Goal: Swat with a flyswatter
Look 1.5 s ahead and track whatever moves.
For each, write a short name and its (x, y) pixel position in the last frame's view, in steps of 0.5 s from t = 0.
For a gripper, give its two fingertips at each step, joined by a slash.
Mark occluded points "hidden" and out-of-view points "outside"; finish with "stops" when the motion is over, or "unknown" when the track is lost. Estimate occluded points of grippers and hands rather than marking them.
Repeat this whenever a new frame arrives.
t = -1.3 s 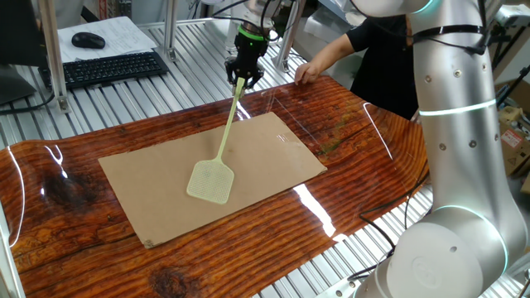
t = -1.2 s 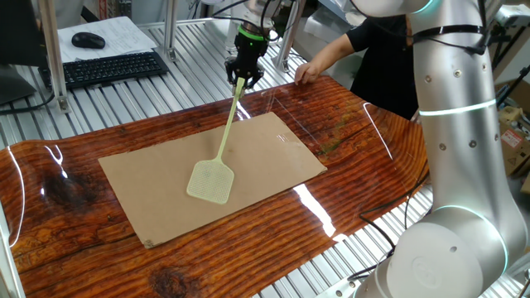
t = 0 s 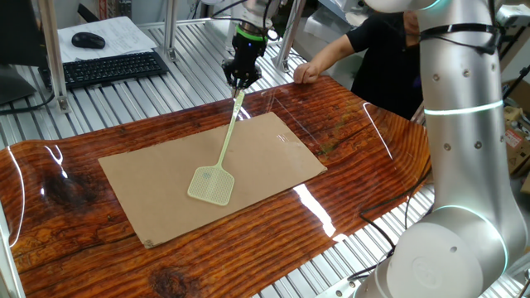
gripper: (234, 96)/(235, 96) (234, 109)/(234, 109) (232, 117)/(232, 117) (234, 125)/(234, 125)

